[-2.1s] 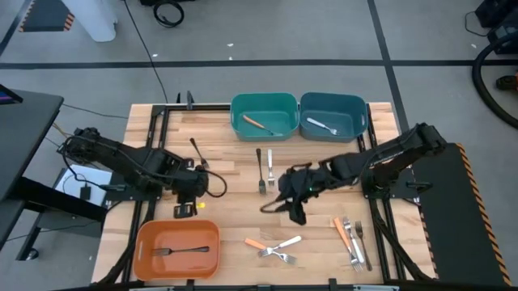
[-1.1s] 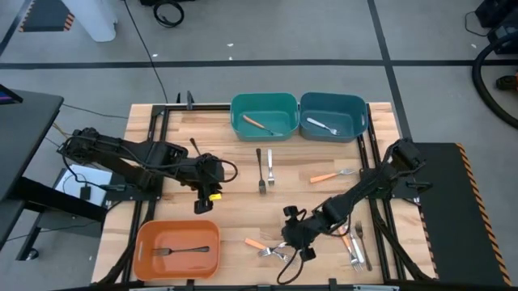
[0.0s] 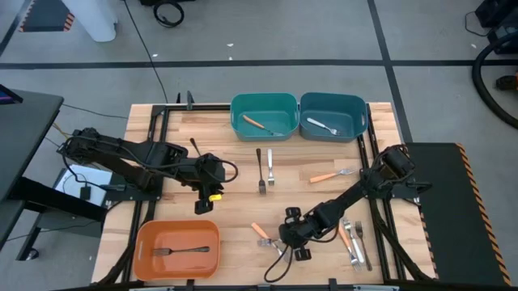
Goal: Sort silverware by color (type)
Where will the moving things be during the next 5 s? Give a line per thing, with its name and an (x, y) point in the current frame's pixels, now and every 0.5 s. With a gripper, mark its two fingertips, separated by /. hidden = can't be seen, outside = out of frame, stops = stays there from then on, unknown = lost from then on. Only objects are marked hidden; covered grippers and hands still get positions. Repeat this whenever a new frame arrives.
white-handled fork: (280, 240) (296, 204) (326, 134) (339, 113) (335, 119) (336, 122) stops
robot's left gripper: (223, 189)/(223, 193) (231, 176)/(232, 180) (243, 158)/(245, 162) (250, 138)/(251, 141) (249, 132)/(250, 136) (248, 125)/(251, 127) (261, 136)/(264, 138) (261, 156)/(264, 157) (258, 168)/(261, 169) (259, 171)/(262, 171) (259, 176)/(262, 177)
robot's right gripper: (289, 243)/(288, 240) (297, 208)/(297, 204) (341, 130)/(343, 127) (341, 117)/(342, 115) (339, 121)/(341, 117) (341, 116)/(345, 111) (344, 99)/(350, 94) stops

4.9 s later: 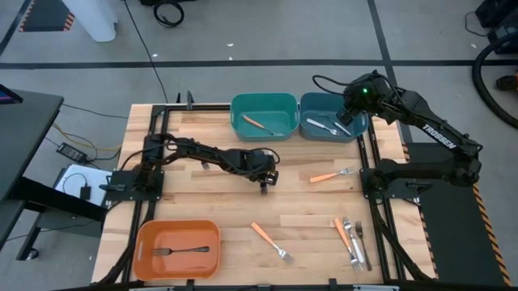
dark metal fork: (263, 172) (262, 172) (254, 170) (229, 172) (195, 215) (177, 244) (187, 251) (193, 251) stops
robot's left gripper: (260, 175)/(263, 176) (255, 176)/(255, 176) (249, 171)/(250, 171) (228, 168)/(228, 169) (184, 218)/(184, 218) (164, 246)/(164, 247) (168, 241)/(169, 247) (188, 199)/(190, 204) (205, 146)/(209, 151) (203, 129)/(207, 134) (202, 125)/(205, 129)
robot's right gripper: (344, 101)/(349, 96) (342, 102)/(348, 97) (343, 102)/(348, 97) (343, 102)/(348, 97) (344, 107)/(350, 104) (336, 113)/(341, 111) (333, 124)/(338, 121) (351, 158)/(356, 156) (350, 179)/(356, 176) (342, 204)/(348, 201) (339, 231)/(346, 229)

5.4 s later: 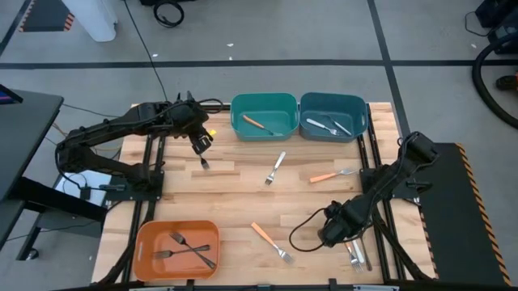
orange-handled fork: (347, 244) (346, 244) (333, 233) (296, 184) (287, 109) (279, 102) (271, 111) (261, 115) (257, 116) stops
robot's left gripper: (202, 125)/(205, 129) (202, 125)/(205, 129) (208, 121)/(211, 125) (218, 110)/(222, 115) (215, 99)/(219, 103) (215, 91)/(219, 94) (211, 86)/(216, 88) (218, 91)/(222, 94) (233, 110)/(236, 115) (240, 126)/(242, 131) (242, 130)/(244, 135)
robot's right gripper: (341, 239)/(348, 236) (340, 241)/(347, 238) (333, 236)/(336, 234) (291, 171)/(293, 171) (283, 96)/(285, 96) (279, 102)/(281, 101) (277, 105)/(279, 101) (289, 102)/(291, 97) (331, 153)/(335, 150) (342, 174)/(348, 172) (347, 210)/(354, 208)

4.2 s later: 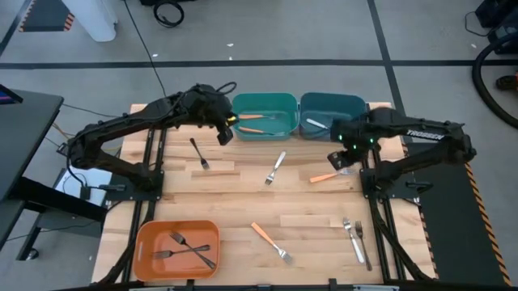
white-handled fork: (354, 240) (354, 240) (354, 240) (354, 240) (354, 240) (353, 240) (347, 243) (335, 245) stops
robot's left gripper: (236, 116)/(238, 121) (241, 130)/(243, 135) stops
robot's right gripper: (342, 168)/(347, 166) (344, 185)/(350, 183) (344, 221)/(350, 219) (346, 237)/(352, 234) (350, 241)/(356, 239) (349, 240)/(355, 238) (351, 240)/(353, 240) (317, 225)/(317, 225) (331, 239)/(332, 239) (328, 252)/(333, 252) (330, 247)/(337, 247)

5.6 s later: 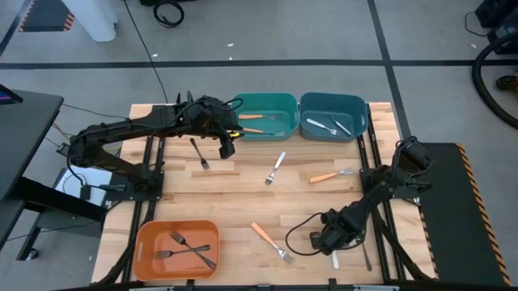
white-handled fork: (333, 246) (316, 208) (324, 150) (336, 116) (335, 120) (335, 123) (335, 125) stops
robot's left gripper: (242, 129)/(244, 134) (243, 128)/(245, 133) (244, 123)/(245, 128) (238, 110)/(241, 114) (237, 108)/(240, 112) (237, 108)/(240, 112) (253, 107)/(256, 111) (255, 120)/(258, 124) stops
robot's right gripper: (332, 244)/(334, 244) (313, 215)/(315, 215) (315, 153)/(317, 153) (332, 106)/(333, 104) (336, 120)/(337, 118) (339, 126)/(341, 121) (343, 111)/(347, 106) (342, 153)/(343, 148) (334, 168)/(334, 162) (330, 176)/(329, 171) (328, 179)/(326, 174)

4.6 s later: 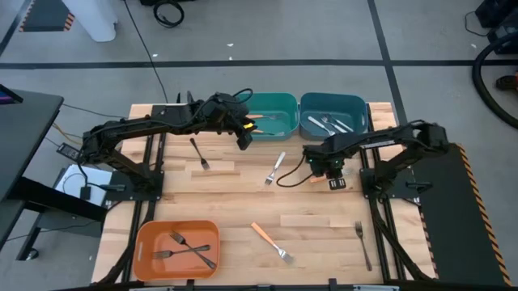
orange-handled fork: (332, 175) (332, 175) (327, 172) (322, 169) (305, 142) (284, 109) (280, 107) (276, 104) (270, 101) (262, 111) (257, 124)
robot's left gripper: (254, 122)/(257, 127) (254, 122)/(257, 127) (254, 123)/(256, 127) (254, 123)/(256, 127) (252, 111)/(255, 115) (264, 110)/(266, 115) (267, 101)/(270, 105) (267, 96)/(269, 100) (265, 91)/(266, 93) (256, 100)/(257, 103) (262, 106)/(264, 110)
robot's right gripper: (330, 177)/(329, 171) (327, 180)/(326, 175) (327, 180)/(326, 177) (318, 179)/(318, 176) (303, 153)/(303, 150) (279, 106)/(281, 103) (276, 108)/(278, 105) (270, 109)/(272, 106) (271, 106)/(275, 100) (278, 105)/(282, 98) (281, 108)/(285, 101)

